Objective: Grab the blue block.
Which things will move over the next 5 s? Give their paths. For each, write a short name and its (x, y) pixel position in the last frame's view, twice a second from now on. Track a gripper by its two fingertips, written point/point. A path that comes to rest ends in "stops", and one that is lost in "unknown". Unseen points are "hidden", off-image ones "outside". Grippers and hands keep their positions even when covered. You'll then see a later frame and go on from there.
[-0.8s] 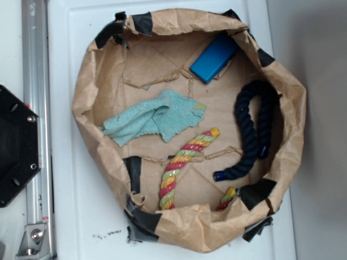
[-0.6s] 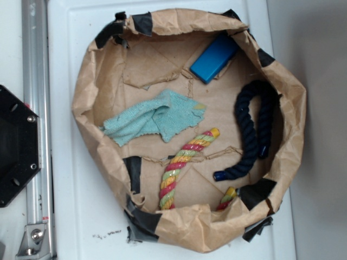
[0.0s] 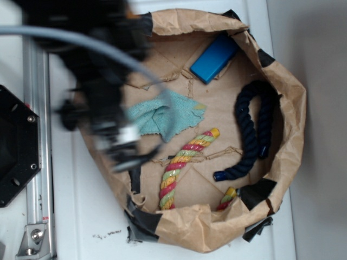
blue block: (215, 58) (215, 58) (215, 58) (214, 60) (218, 66) (220, 67) hidden hidden (222, 58) (221, 59) (214, 58)
robot's right gripper: (103, 72)/(119, 137) (187, 82)/(221, 124) (170, 60)/(205, 95) (194, 44)/(228, 77) (204, 60)/(236, 94) (214, 70)/(231, 90) (210, 87)/(217, 100) (215, 123)/(218, 140) (194, 81)/(200, 95) (204, 63)/(229, 84) (192, 49)/(235, 71)

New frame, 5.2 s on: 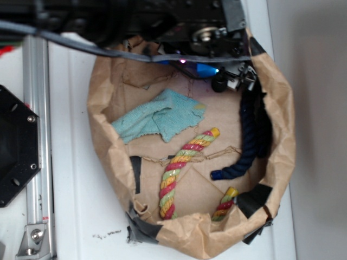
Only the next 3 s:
blue block: (209, 57) (205, 61) (206, 61) (208, 63) (208, 67) (193, 88) (212, 98)
robot's right gripper: (185, 41)/(230, 61) (177, 33)/(225, 50) (188, 36)/(235, 48) (195, 43)/(240, 58) (192, 59)/(227, 79) (186, 74)/(216, 96) (207, 86)/(226, 132)

